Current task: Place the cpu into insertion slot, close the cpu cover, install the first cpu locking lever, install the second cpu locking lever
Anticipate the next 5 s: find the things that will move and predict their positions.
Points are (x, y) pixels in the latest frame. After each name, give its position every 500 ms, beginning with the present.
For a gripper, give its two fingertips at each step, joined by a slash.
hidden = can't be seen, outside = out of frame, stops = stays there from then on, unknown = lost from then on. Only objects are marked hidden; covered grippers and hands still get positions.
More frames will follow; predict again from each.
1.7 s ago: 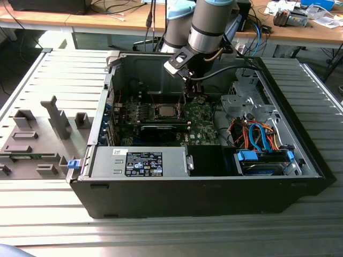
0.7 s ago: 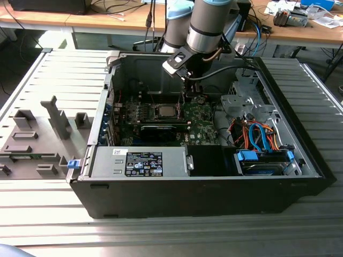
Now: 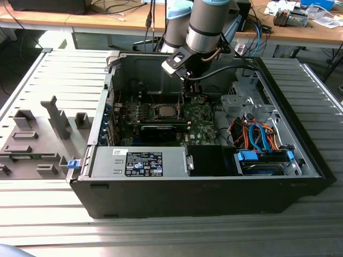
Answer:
metal CPU cover: (179, 105) (179, 105) (175, 106) (170, 107) (168, 110) stops

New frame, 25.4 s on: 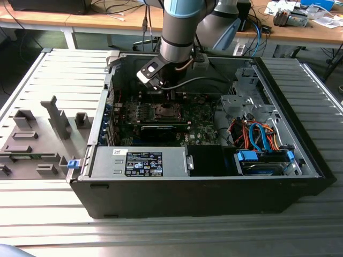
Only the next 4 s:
gripper: (166, 108)/(166, 108) (164, 108)/(164, 108) (161, 108)/(161, 108) (158, 108)/(158, 108) (156, 108)/(156, 107) (154, 108)/(154, 107) (152, 108)/(152, 107) (150, 108)/(150, 107) (147, 108)/(147, 107)

